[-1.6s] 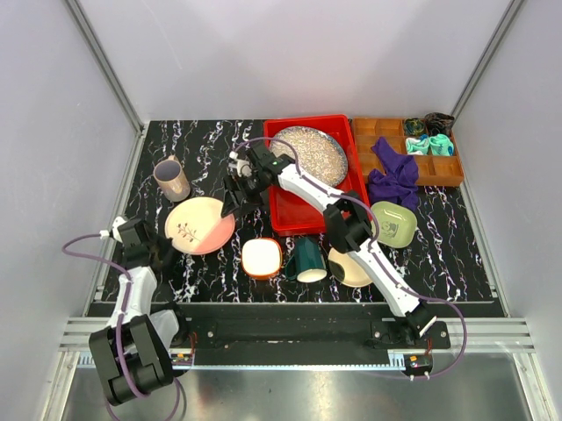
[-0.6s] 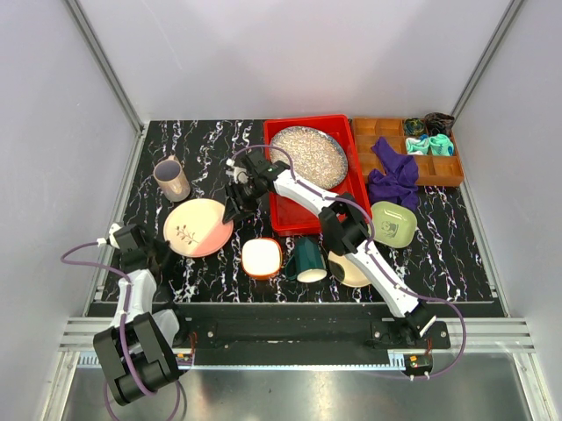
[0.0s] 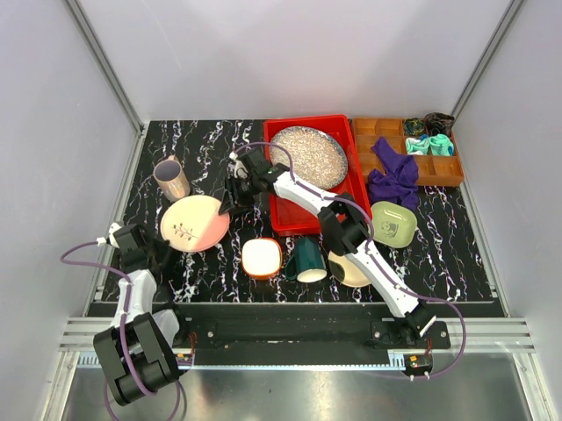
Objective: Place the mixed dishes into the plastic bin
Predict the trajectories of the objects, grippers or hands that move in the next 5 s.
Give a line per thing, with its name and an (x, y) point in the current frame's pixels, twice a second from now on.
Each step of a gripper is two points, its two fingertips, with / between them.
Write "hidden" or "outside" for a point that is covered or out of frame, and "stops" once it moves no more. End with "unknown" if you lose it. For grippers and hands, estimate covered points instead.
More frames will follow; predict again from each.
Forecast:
robot's left gripper: (167, 242)/(167, 242) (167, 244)/(167, 244) (168, 247)/(172, 239) (167, 245)/(171, 237) (172, 249)/(177, 238) (173, 248)/(177, 238) (170, 248)/(173, 238) (168, 243)/(170, 236) (166, 237)/(167, 230) (165, 231)/(166, 229) (166, 232)/(166, 230)
robot's right gripper: (221, 215)/(228, 215) (226, 215)/(226, 215) (226, 214)/(226, 214) (225, 212)/(225, 212) (221, 212)/(221, 212) (218, 207)/(218, 207) (225, 219)/(225, 219) (226, 221)/(226, 221) (225, 223)/(225, 223) stops

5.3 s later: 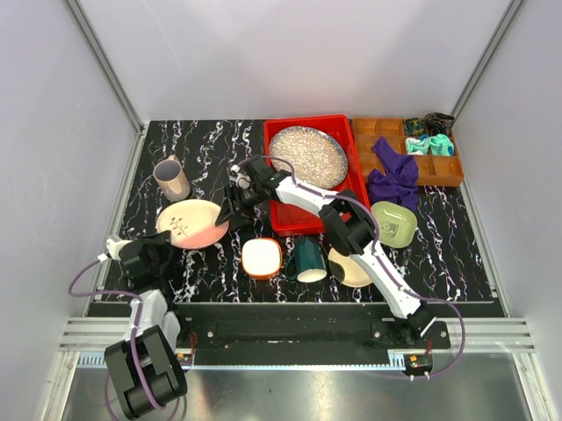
cream and pink plate with twig pattern: (192, 224) (199, 226) (202, 224) (202, 218) (208, 206) (223, 192) (237, 179) (248, 173) (253, 168) (261, 165) (279, 164)
robot's left gripper: (167, 233)/(167, 232) (172, 235)/(172, 233) (174, 232)/(174, 230) (174, 229)/(174, 227) (171, 207)/(171, 205) (196, 195)/(197, 194) (206, 177)/(207, 176) (217, 171)/(217, 170) (221, 168)/(222, 167) (228, 160)/(229, 159) (249, 153)/(250, 152)
robot's right gripper: (217, 226)/(227, 230) (219, 225)/(233, 230) (222, 220)/(236, 225) (223, 200)/(237, 205) (231, 174)/(247, 178) (256, 162)/(270, 169) (262, 167)/(275, 173) (269, 162)/(275, 167) (268, 161)/(276, 168) (289, 158)/(301, 168) (327, 146)/(344, 156)

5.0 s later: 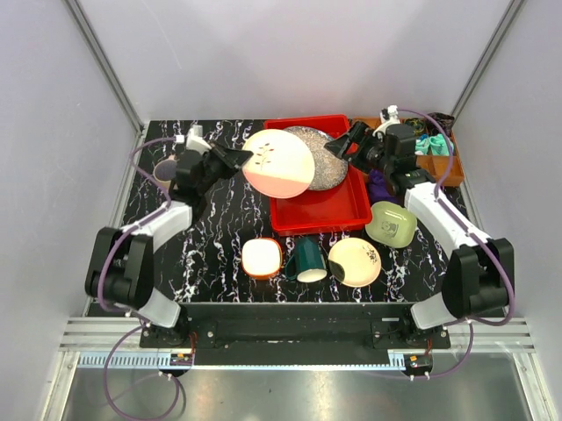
cream and pink plate with twig pattern: (278, 164) (296, 153) (308, 153) (314, 158) (316, 155) (319, 154) (317, 155) (316, 158) stops
robot's left gripper: (249, 153)/(250, 152) (270, 140)/(272, 139) (291, 138)/(292, 137) (292, 143)/(294, 142) (294, 141)/(296, 141) (295, 142)/(297, 141) (293, 145)/(296, 144) (288, 151)/(295, 148) (285, 150)/(292, 148) (281, 147)/(289, 145) (263, 141)/(280, 139)
robot's right gripper: (327, 146)/(344, 156) (337, 159)/(358, 168) (339, 166)/(360, 175) (339, 170)/(360, 179) (339, 171)/(360, 181) (339, 172)/(360, 181) (338, 173)/(359, 182) (338, 173)/(359, 183) (337, 174)/(357, 184) (336, 175)/(356, 185) (338, 180)/(358, 190)

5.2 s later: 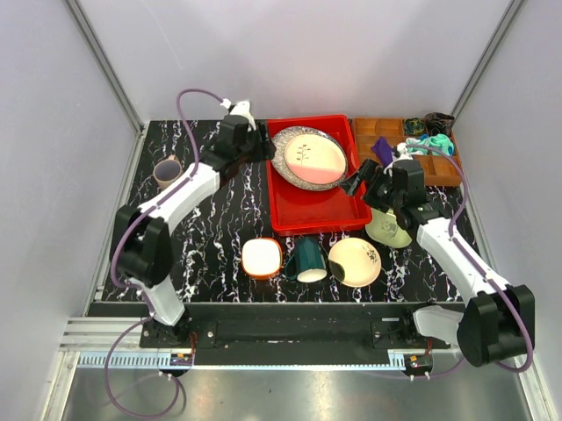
small cream plate with dark patch: (354, 262) (354, 262) (354, 262) (354, 262) (354, 262) (352, 261) (352, 255) (359, 249) (366, 240) (360, 209) (337, 176)
robot's left gripper: (257, 150)/(274, 148) (240, 186)/(259, 184) (239, 202)/(258, 199) (242, 199)/(262, 196) stops
robot's right gripper: (341, 185)/(363, 196) (358, 205)/(382, 218) (366, 239)/(389, 256) (366, 255)/(387, 274) (364, 258)/(382, 275) (366, 260)/(377, 271) (370, 266)/(370, 266) (379, 257)/(379, 257) (391, 250)/(391, 250) (391, 223)/(391, 223) (359, 185)/(359, 185)

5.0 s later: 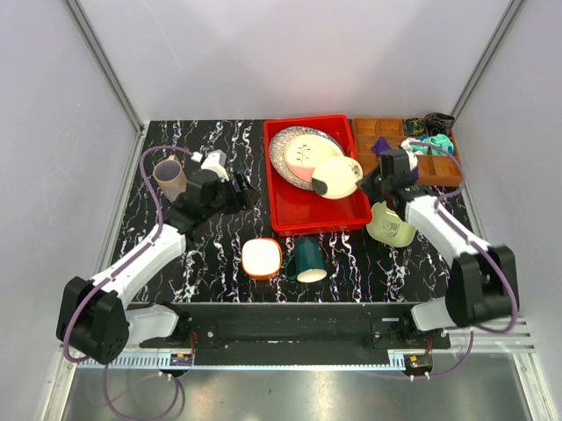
small cream plate with dark patch: (337, 177) (320, 157) (315, 155) (317, 155) (323, 159) (328, 160) stops
robot's left gripper: (239, 198)/(259, 195) (235, 198)/(256, 194) (232, 202)/(253, 198) (230, 204)/(251, 200) (230, 205)/(251, 201) (230, 205)/(251, 201) (233, 202)/(254, 198) (233, 201)/(253, 197) (231, 201)/(251, 197) stops
robot's right gripper: (359, 185)/(359, 185) (336, 157)/(336, 157) (333, 162)/(333, 162) (332, 158)/(337, 163) (332, 163)/(339, 170) (355, 153)/(365, 162) (386, 206)/(407, 228) (391, 236)/(410, 261) (393, 238)/(411, 263) (400, 236)/(413, 256) (402, 242)/(408, 251)

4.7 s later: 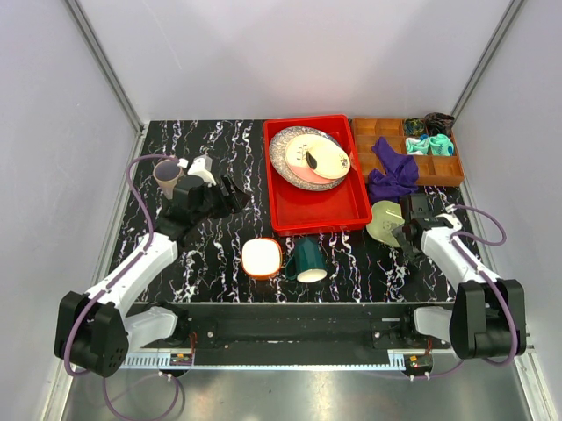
light green square dish: (391, 225) (390, 225) (390, 216) (391, 199) (389, 180) (353, 157) (329, 148) (330, 155) stops
robot's left gripper: (228, 202)/(248, 197) (228, 203)/(248, 198) (228, 204)/(248, 199) (228, 204)/(248, 199) (227, 207)/(247, 202) (226, 208)/(246, 203) (224, 209)/(244, 204) (223, 208)/(243, 203) (223, 208)/(243, 203) (228, 217)/(247, 216) (239, 241)/(257, 246)
robot's right gripper: (401, 239)/(412, 256) (404, 245)/(406, 247) (408, 246)/(408, 246) (430, 233)/(430, 233) (409, 196)/(409, 196) (374, 171)/(374, 171) (352, 159)/(352, 159) (351, 166)/(351, 166) (346, 156)/(357, 164) (341, 168)/(353, 175) (341, 202)/(354, 207)

